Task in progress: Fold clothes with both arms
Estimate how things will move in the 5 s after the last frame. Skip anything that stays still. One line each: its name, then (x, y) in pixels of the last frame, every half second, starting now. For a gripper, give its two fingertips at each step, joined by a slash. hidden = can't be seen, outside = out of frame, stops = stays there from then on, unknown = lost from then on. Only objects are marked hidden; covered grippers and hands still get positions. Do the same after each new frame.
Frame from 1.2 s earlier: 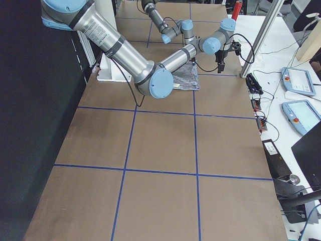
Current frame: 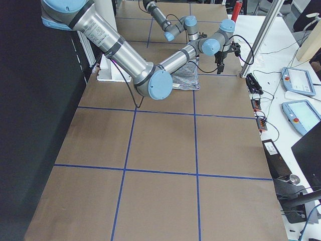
robot's left gripper: (198, 61)/(198, 61) (202, 58)/(202, 58) (204, 54)/(204, 56) (207, 35)/(207, 41) (199, 12)/(198, 18) outside outside outside outside stops
robot's right gripper: (216, 64)/(218, 74) (215, 64)/(217, 74) (216, 65)/(218, 75) (218, 75)/(221, 85) (214, 99)/(220, 111) (195, 138)/(200, 155) (175, 152)/(177, 172) (174, 156)/(176, 175) (183, 150)/(183, 168) stops

